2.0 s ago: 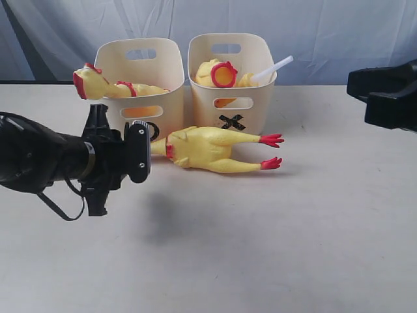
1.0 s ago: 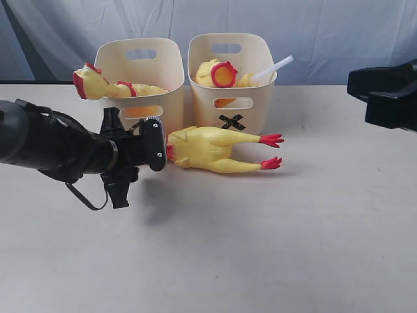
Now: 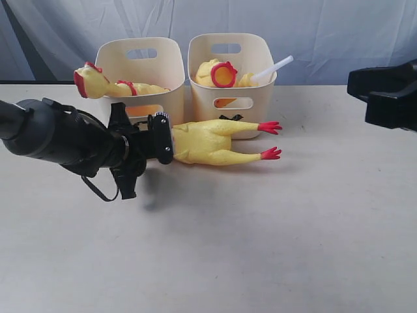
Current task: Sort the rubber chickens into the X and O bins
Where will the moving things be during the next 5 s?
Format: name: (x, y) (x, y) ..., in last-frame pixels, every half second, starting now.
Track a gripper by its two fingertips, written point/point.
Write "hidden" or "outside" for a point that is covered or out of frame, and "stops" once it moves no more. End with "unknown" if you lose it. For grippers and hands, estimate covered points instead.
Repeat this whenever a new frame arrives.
yellow rubber chicken: (190, 144) (189, 143) (189, 145) (189, 144) (190, 144) (190, 144) (190, 144) (189, 143) (189, 145) (189, 153) (189, 140)
robot's left gripper: (137, 142)/(140, 164) (139, 145)/(141, 167) (140, 155)/(140, 156) (152, 160)/(152, 160) (148, 143)/(150, 166) (145, 139)/(147, 161) (142, 138)/(145, 159) (143, 140)/(146, 161) (140, 148)/(142, 157) (146, 162)/(147, 172) (121, 162)/(126, 172)

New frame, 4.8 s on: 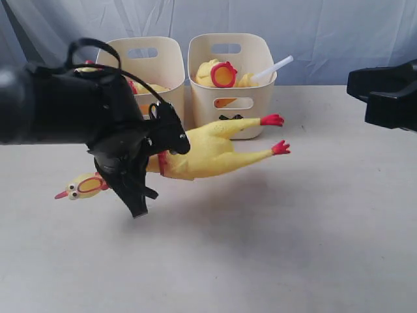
yellow rubber chicken: (186, 156) (192, 104) (162, 30) (154, 9) (166, 4) (172, 7) (169, 17) (166, 26) (162, 40) (157, 51) (154, 59)
robot's left gripper: (125, 169)/(129, 179) (133, 148)/(141, 157) (144, 90)/(152, 90) (163, 43)/(167, 35) (174, 2)/outside (198, 13)/(200, 1) (195, 45)/(196, 34) (194, 51)/(196, 41) (192, 69)/(195, 59) (187, 77)/(189, 67) (183, 81)/(188, 57)
robot's right gripper: (352, 82)/(352, 82) (352, 82)/(352, 82) (352, 82)/(352, 82) (352, 82)/(352, 82) (353, 79)/(353, 79) (356, 71)/(356, 71) stops

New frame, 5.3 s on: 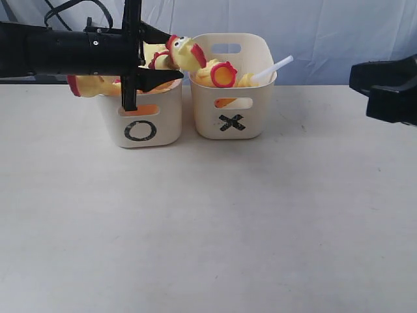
yellow rubber chicken: (154, 68) (157, 76) (157, 78) (155, 80) stops
robot's left gripper: (184, 74)/(188, 41) (186, 74)/(189, 26) (180, 50)/outside (151, 50)/outside (47, 30)/outside outside outside outside outside outside outside
robot's right gripper: (354, 75)/(354, 75) (353, 80)/(353, 80) (352, 81)/(352, 81) (352, 81)/(352, 81) (352, 81)/(352, 81) (351, 83)/(351, 83) (351, 84)/(351, 84) (351, 85)/(351, 85) (351, 85)/(351, 85) (396, 55)/(396, 55) outside

